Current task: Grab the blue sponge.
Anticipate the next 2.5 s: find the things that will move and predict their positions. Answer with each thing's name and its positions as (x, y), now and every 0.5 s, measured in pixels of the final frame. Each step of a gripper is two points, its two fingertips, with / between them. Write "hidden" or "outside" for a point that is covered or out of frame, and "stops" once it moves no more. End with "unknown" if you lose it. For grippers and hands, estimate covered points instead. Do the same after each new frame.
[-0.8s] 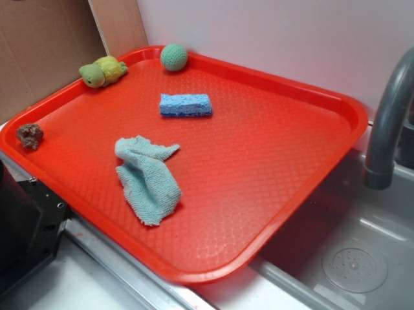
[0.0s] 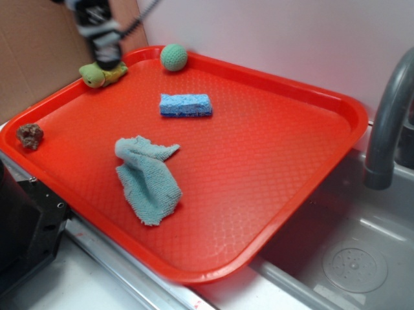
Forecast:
blue sponge: (186, 105) (186, 105) (186, 105) (176, 96) (159, 80) (146, 67)
robot's right gripper: (107, 42)/(122, 63) (135, 52)/(145, 76) (165, 65)/(166, 96) (201, 102)/(193, 130) (191, 105)/(189, 122) (144, 64)/(147, 78)

